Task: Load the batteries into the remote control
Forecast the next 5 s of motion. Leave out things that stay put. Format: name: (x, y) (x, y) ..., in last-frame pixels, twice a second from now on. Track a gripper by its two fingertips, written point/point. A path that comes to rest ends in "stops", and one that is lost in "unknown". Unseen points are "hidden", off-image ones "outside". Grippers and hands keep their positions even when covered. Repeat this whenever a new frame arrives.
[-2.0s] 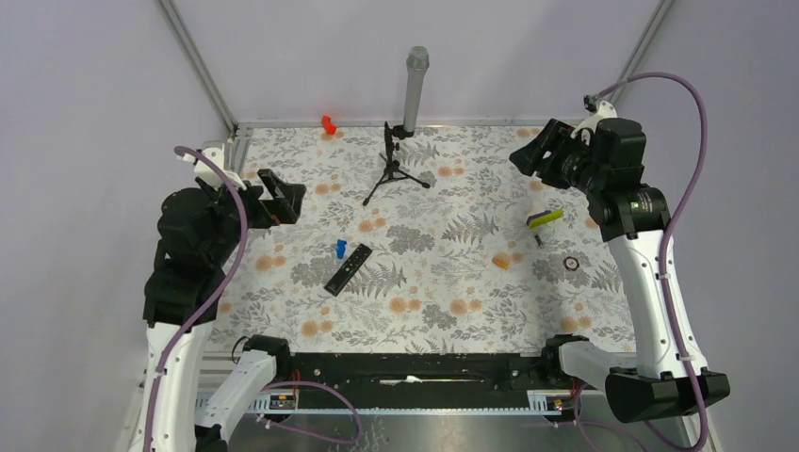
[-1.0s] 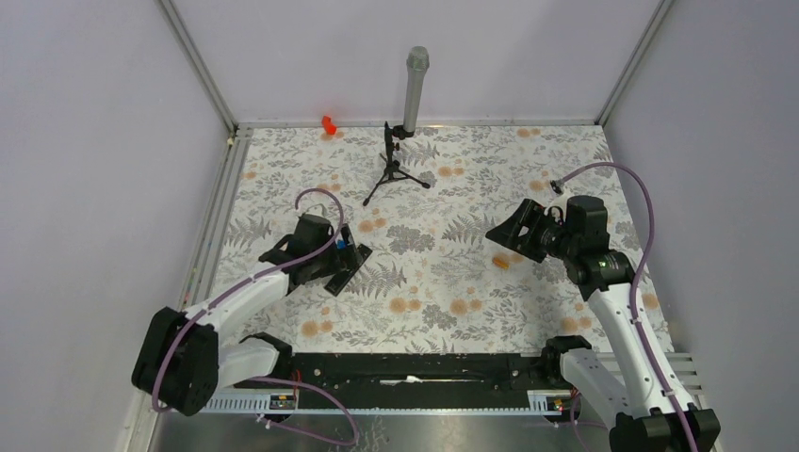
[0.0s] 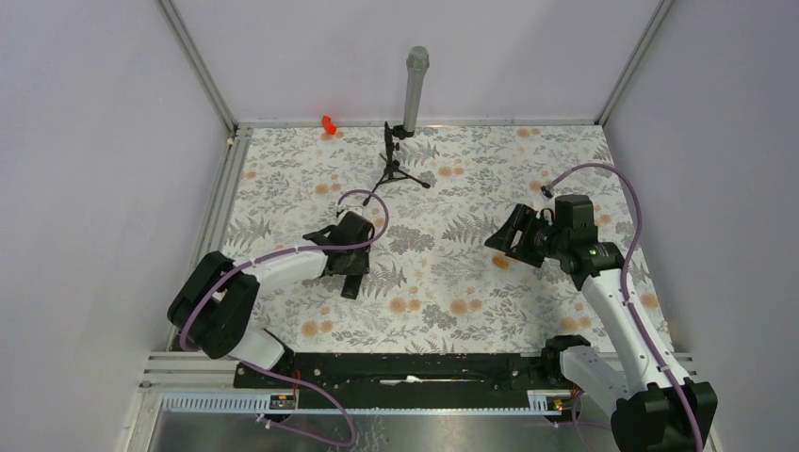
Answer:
black remote control: (356, 270) (383, 249) (410, 225) (424, 211) (427, 205) (423, 201) (405, 209) (398, 215) (385, 204) (381, 187) (381, 185)
black battery cover: hidden hidden hidden hidden hidden hidden hidden hidden (391, 222) (397, 209) (398, 206)
robot's left gripper: (351, 268)/(364, 268) (378, 248)/(390, 248) (409, 227)/(418, 225) (426, 208)/(430, 203) (429, 206)/(431, 200) (418, 208)/(429, 198) (392, 201)/(415, 198) (399, 210)/(404, 210) (392, 203)/(395, 202) (388, 177)/(390, 176) (389, 174)/(390, 172)
robot's right gripper: (486, 243)/(505, 252) (455, 254)/(469, 260) (443, 235)/(451, 237) (427, 234)/(428, 236) (419, 233)/(417, 234) (411, 228)/(414, 226) (399, 240)/(408, 234) (395, 243)/(407, 236) (398, 245)/(423, 233) (398, 207)/(411, 218) (391, 194)/(395, 206)

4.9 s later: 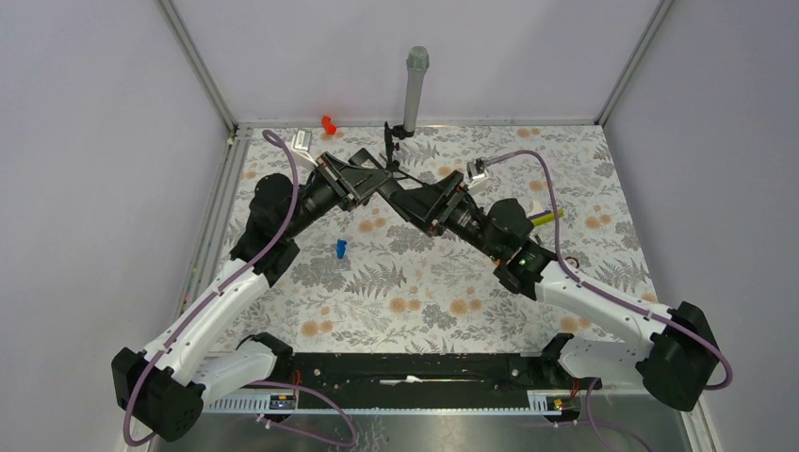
black remote control: (381, 185) (380, 188) (375, 185) (371, 176) (372, 178) (378, 186) (384, 193) (383, 193) (376, 187) (379, 196) (382, 202)
robot's left gripper: (389, 174)/(390, 172) (387, 178)/(388, 176) (381, 174)/(381, 171) (377, 165)/(376, 162) (378, 168)/(377, 165) (381, 176)/(381, 173) (386, 182)/(386, 179) (379, 178)/(379, 175) (378, 178)/(378, 175) (380, 183)/(380, 181) (385, 195)/(385, 192)
robot's right gripper: (393, 193)/(397, 205) (394, 202)/(394, 207) (397, 204)/(397, 206) (376, 197)/(380, 204) (377, 194)/(380, 201) (383, 204)/(383, 205) (390, 210)/(389, 211) (399, 209)/(399, 211) (386, 200)/(390, 207) (377, 198)/(378, 201) (384, 214)/(384, 215)

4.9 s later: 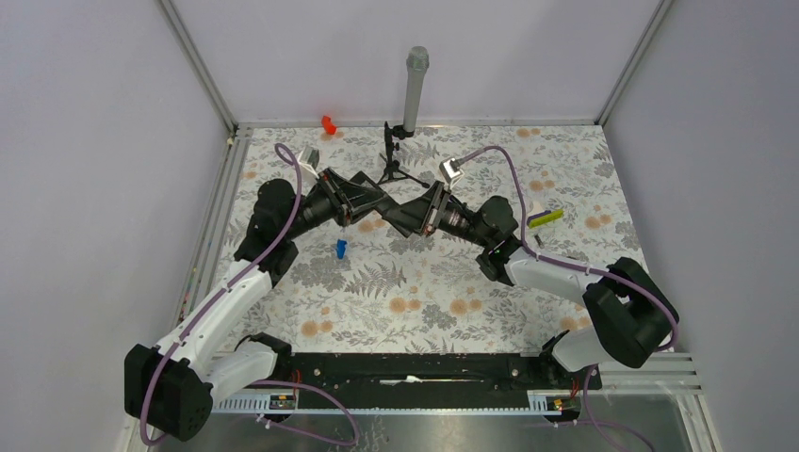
black remote control: (383, 204) (375, 194) (372, 192) (371, 193) (371, 194) (370, 194) (369, 193) (368, 192) (368, 193) (369, 196) (365, 202)
black battery cover: (402, 222) (395, 212) (392, 211) (391, 212) (390, 212) (388, 212) (387, 211) (387, 211) (388, 211) stops
robot's left gripper: (384, 194)/(385, 191) (378, 187)/(379, 185) (375, 185)/(376, 183) (374, 184)/(376, 183) (373, 186)/(375, 185) (372, 185)/(373, 184) (370, 184)/(372, 183) (370, 184)/(372, 183) (369, 185)/(371, 185) (371, 188)/(373, 187) (369, 194)/(371, 192)

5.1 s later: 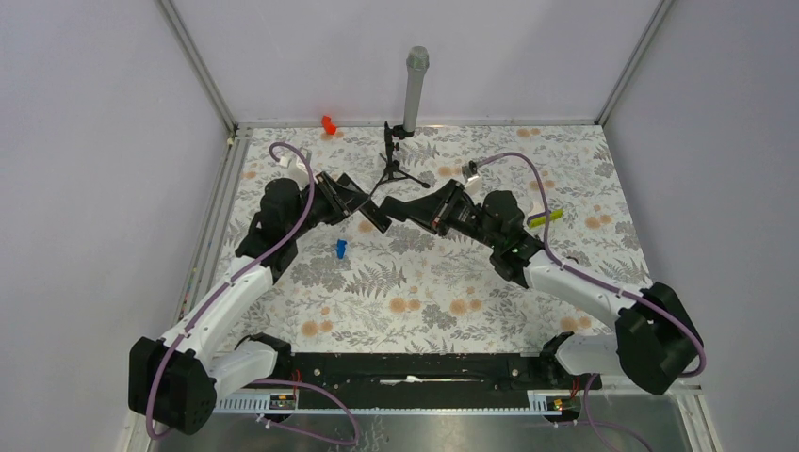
black remote control: (363, 204) (352, 208) (348, 211) (347, 212) (346, 212) (346, 212) (346, 212) (348, 211) (374, 212) (363, 179) (363, 173)
black battery cover: (395, 209) (428, 251) (427, 271) stops
orange battery: hidden hidden hidden hidden (499, 262) (499, 265) (495, 280) stops
robot's left gripper: (365, 197)/(367, 195) (352, 203)/(355, 201) (349, 203)/(352, 202) (345, 205)/(348, 204) (347, 206)/(350, 204) (347, 206)/(350, 205) (347, 206)/(350, 205) (347, 205)/(350, 204) (378, 206)/(380, 206) (370, 173)/(371, 173) (368, 165)/(370, 165)
robot's right gripper: (399, 205)/(400, 207) (429, 247)/(431, 248) (431, 263)/(446, 271) (476, 243)/(500, 252) (484, 249)/(511, 255) (481, 254)/(503, 260) (483, 264)/(504, 272) (486, 255)/(509, 263) (479, 211)/(503, 212) (486, 261)/(503, 243) (488, 282)/(499, 266)

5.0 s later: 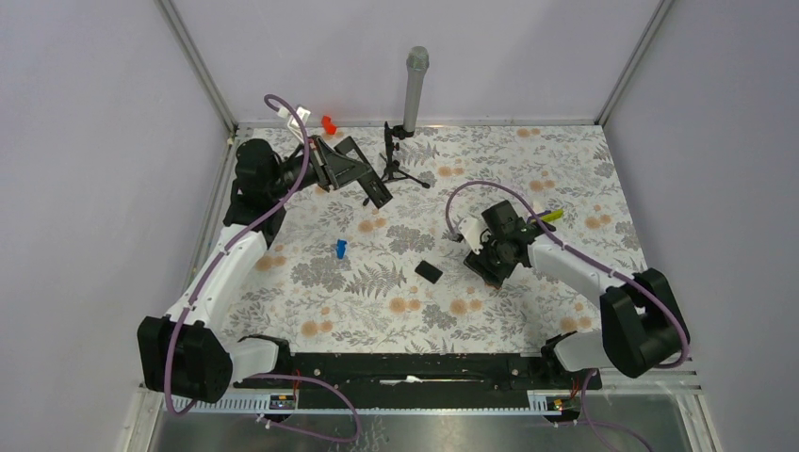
black remote control: (363, 172) (360, 180) (358, 179) (364, 177) (391, 161) (396, 158) (396, 157) stops
orange battery: (492, 285) (492, 285) hidden hidden (431, 158) (412, 159) (409, 168) (409, 171) (407, 174) (408, 176) (407, 165)
robot's left gripper: (368, 165)/(370, 165) (365, 172)/(366, 172) (362, 171)/(364, 172) (368, 171)/(370, 171) (395, 151)/(395, 150) (400, 147)/(400, 146) (402, 149)/(402, 147) (402, 148)/(402, 146) (402, 148)/(402, 146) (401, 150)/(402, 148) (397, 139)/(397, 137)
robot's right gripper: (488, 283)/(497, 267) (492, 289)/(499, 277) (491, 283)/(492, 283) (463, 219)/(463, 219) (433, 154)/(433, 154) (406, 163)/(406, 163) (408, 171)/(408, 171) (406, 172)/(409, 169) (404, 174)/(409, 168) (403, 167)/(423, 150) (407, 143)/(435, 148)

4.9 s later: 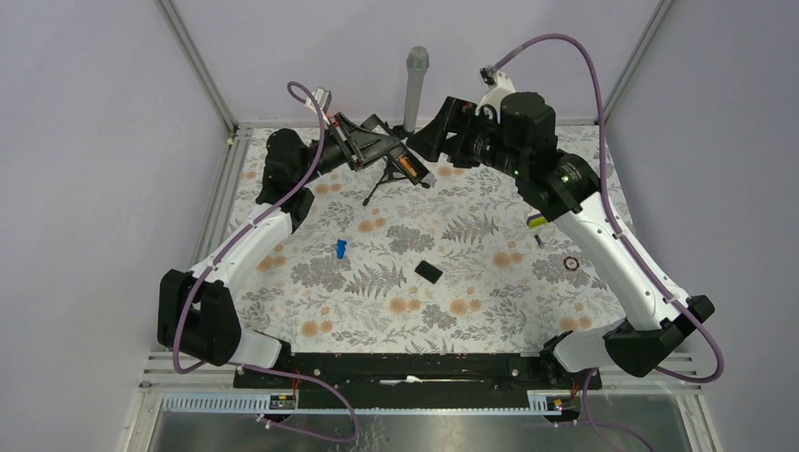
black remote control: (397, 152) (395, 146) (394, 146) (393, 146) (393, 146) (392, 146) (379, 151) (368, 159) (362, 158) stops
orange battery: (407, 166) (407, 161) (406, 160) (406, 161) (405, 160) (405, 161) (392, 170) (381, 179) (373, 177) stops
robot's left gripper: (398, 141)/(398, 139) (395, 131)/(395, 130) (394, 133)/(394, 131) (394, 132)/(394, 131) (392, 131)/(392, 129) (394, 128)/(393, 125) (383, 146)/(384, 145) (371, 151)/(373, 151) (363, 151)/(365, 150) stops
robot's right gripper: (408, 140)/(436, 144) (396, 150)/(420, 166) (391, 139)/(408, 157) (393, 146)/(402, 156) (393, 146)/(399, 154) (391, 140)/(404, 153) (465, 137)/(490, 152) (513, 211)/(543, 227) (514, 229)/(546, 233) (515, 236)/(543, 238) (526, 245)/(533, 246)

